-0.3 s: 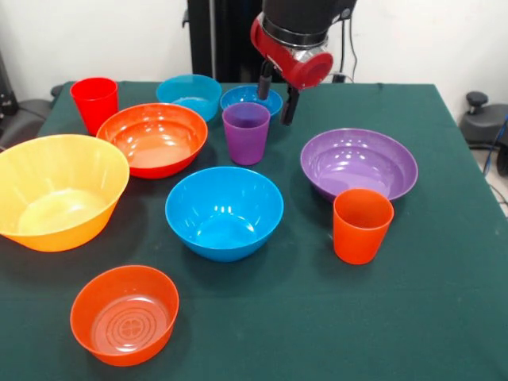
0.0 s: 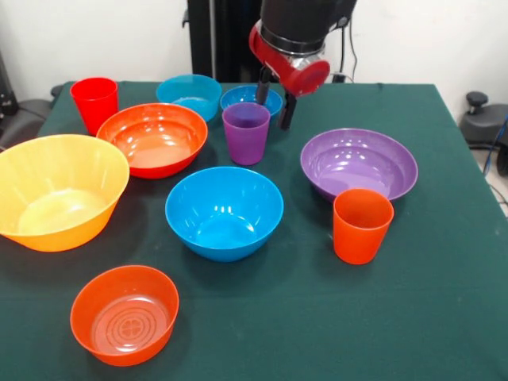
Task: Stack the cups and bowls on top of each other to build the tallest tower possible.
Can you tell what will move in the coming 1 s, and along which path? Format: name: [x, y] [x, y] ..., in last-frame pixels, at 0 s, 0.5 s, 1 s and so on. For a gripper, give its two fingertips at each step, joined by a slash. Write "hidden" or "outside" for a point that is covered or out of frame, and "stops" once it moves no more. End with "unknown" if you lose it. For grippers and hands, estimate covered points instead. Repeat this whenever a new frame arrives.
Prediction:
gripper: [278, 128]/[261, 110] [268, 139]/[253, 121] [253, 140]/[239, 121]

